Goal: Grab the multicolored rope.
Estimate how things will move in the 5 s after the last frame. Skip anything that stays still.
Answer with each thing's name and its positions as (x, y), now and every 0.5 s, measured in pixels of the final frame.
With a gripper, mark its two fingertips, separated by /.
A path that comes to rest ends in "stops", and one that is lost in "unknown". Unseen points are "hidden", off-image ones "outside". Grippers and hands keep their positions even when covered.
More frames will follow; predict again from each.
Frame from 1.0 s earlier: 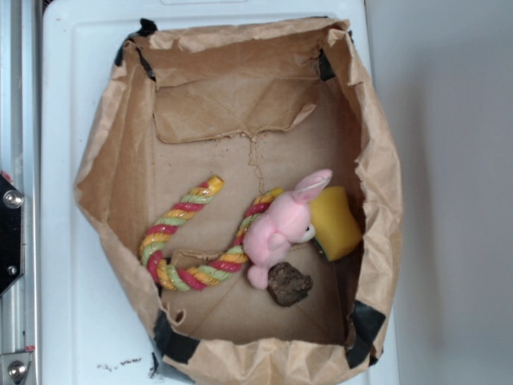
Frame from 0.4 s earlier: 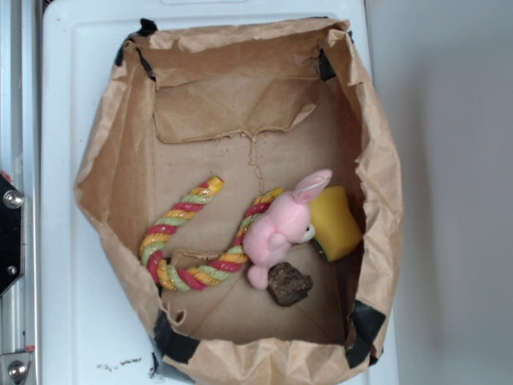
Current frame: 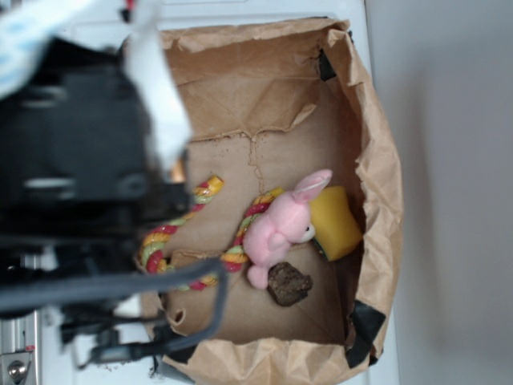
black robot gripper: (68, 201)/(164, 201) (162, 207)/(253, 208) (184, 215)/(269, 217) (183, 216)/(265, 218) (178, 223)/(252, 225) (210, 219)/(283, 230) (230, 220)/(301, 237) (230, 222)/(299, 239) (212, 225)/(277, 241) (212, 225)/(275, 241) (215, 227)/(269, 239)

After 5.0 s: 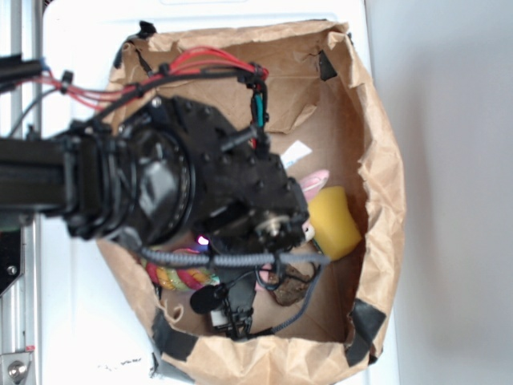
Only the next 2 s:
multicolored twisted rope: (205, 239) (204, 234) (204, 232) (204, 193) (220, 165)
pink plush bunny: (281, 229) (278, 227) (280, 225) (271, 221) hidden
yellow sponge: (333, 223) (333, 223) (333, 223) (319, 214) (308, 191)
black robot gripper: (215, 227)/(269, 239) (229, 232)/(250, 236) (229, 231)/(249, 234) (235, 202)/(259, 204) (242, 182)/(270, 182)

